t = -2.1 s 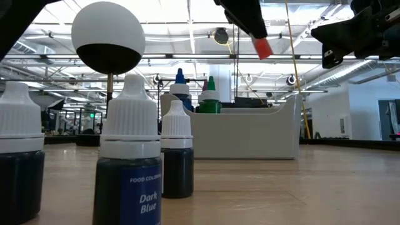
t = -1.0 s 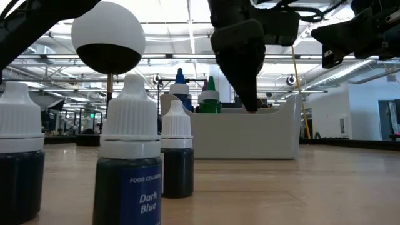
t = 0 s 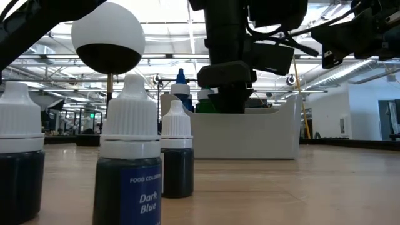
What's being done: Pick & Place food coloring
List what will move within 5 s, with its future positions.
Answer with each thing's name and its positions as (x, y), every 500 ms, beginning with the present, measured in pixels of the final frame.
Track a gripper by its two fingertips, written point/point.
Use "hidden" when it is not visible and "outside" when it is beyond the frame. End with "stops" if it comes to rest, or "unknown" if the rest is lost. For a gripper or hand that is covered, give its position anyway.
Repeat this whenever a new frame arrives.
robot's left gripper: (235, 142)/(234, 143) (247, 127)/(245, 130) (220, 29)/(216, 14) outside (91, 7)/(90, 6) (76, 19)/(75, 18) (67, 20)/(66, 19) (78, 28)/(77, 28) (92, 67)/(91, 66) (96, 61)/(96, 61) (92, 69)/(91, 67)
robot's right gripper: (315, 46)/(315, 46) (315, 44)/(315, 44) (315, 45)/(315, 45) (315, 46)/(315, 46) (315, 46)/(315, 46) (315, 47)/(315, 47) (315, 48)/(315, 48) (323, 32)/(323, 32) outside outside outside/(180, 17)

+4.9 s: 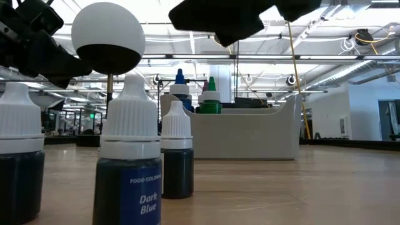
dark food coloring bottle: (176, 151) (176, 151) (176, 151) (176, 151) (177, 152) (189, 107) (216, 48) (242, 83) (246, 109) (246, 112) hidden
robot's right gripper: outside/(179, 21) (162, 43)/(156, 59) (176, 82)/(163, 95) (174, 113)/(164, 115) (172, 128)/(164, 125) (173, 112)/(170, 112) (219, 13)/(219, 15) (237, 87)/(238, 88) (242, 103)/(242, 104) (241, 105)/(242, 106) (239, 118)/(240, 118)

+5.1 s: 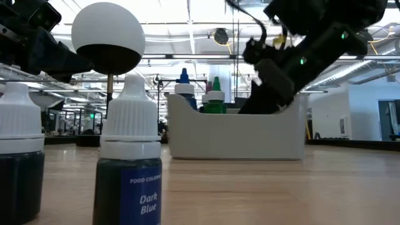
white plastic caddy: (237, 129) (244, 129) stops
robot's right gripper: (238, 123)/(239, 123) (237, 125)/(239, 125) (239, 107)/(241, 107) outside (206, 33)/(206, 33) (123, 3)/(123, 3) (79, 41)/(84, 47) (103, 96)/(111, 98) (116, 118)/(123, 118) (105, 118)/(113, 117) (110, 129)/(115, 125)

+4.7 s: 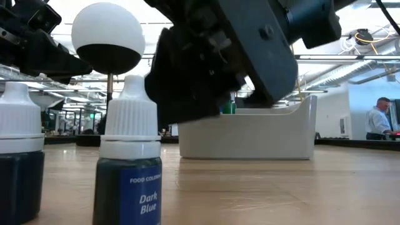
dark food coloring bottle: hidden hidden (129, 84) (182, 92) (236, 100) hidden hidden hidden hidden hidden hidden
robot's left gripper: (93, 68)/(90, 66) (93, 68)/(90, 66) (93, 68)/(90, 67) (93, 70)/(90, 68) (92, 71)/(90, 69) (93, 71)/(90, 70) (93, 72)/(90, 70) (93, 72)/(90, 70) (93, 72)/(90, 70) (93, 72)/(90, 70) (80, 72)/(76, 69)
robot's right gripper: (109, 129)/(115, 125) (111, 128)/(114, 126) (125, 76)/(126, 77) (231, 25)/(230, 26) (255, 79)/(256, 80) (249, 113)/(250, 113) (250, 116)/(250, 116) (248, 115)/(250, 115) (251, 48)/(251, 50) (301, 37)/(301, 37) (309, 40)/(309, 40)

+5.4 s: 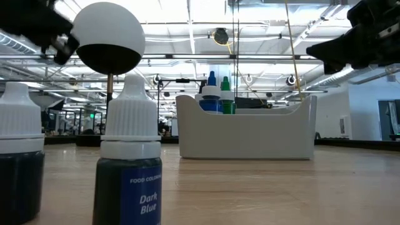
maroon food coloring bottle: hidden hidden hidden hidden hidden hidden hidden hidden (119, 52) (204, 35) (269, 59)
robot's left gripper: (70, 24)/(70, 23) (88, 21)/(84, 18) (63, 83)/outside (68, 118)/outside (56, 124)/outside (56, 136)/outside (51, 149)/outside (30, 151)/outside (72, 111)/(58, 110) (240, 19)/(238, 16) (281, 71)/(282, 71)
robot's right gripper: (307, 49)/(307, 49) (309, 57)/(309, 57) (314, 60)/(313, 60) (313, 61)/(313, 61) (313, 61)/(313, 61) (313, 61)/(313, 61) (313, 61)/(313, 61) (313, 61)/(313, 61) (313, 61)/(313, 61) (308, 63)/(308, 63) (308, 63)/(308, 63)

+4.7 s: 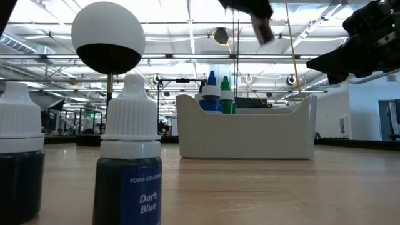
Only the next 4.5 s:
maroon food coloring bottle: (261, 24) (275, 83) hidden hidden hidden hidden hidden hidden hidden hidden
robot's left gripper: (274, 19)/(275, 17) (289, 83)/(290, 83) (276, 118)/(277, 119) (276, 118)/(278, 119) (270, 128)/(271, 129) (271, 125)/(274, 127) outside outside outside outside
robot's right gripper: (308, 64)/(308, 64) (308, 64)/(308, 64) (308, 65)/(308, 65) (308, 64)/(308, 64) (308, 64)/(308, 64) (308, 65)/(308, 65) (309, 68)/(309, 68) (309, 71)/(309, 71) (310, 73)/(310, 73) (310, 76)/(310, 76)

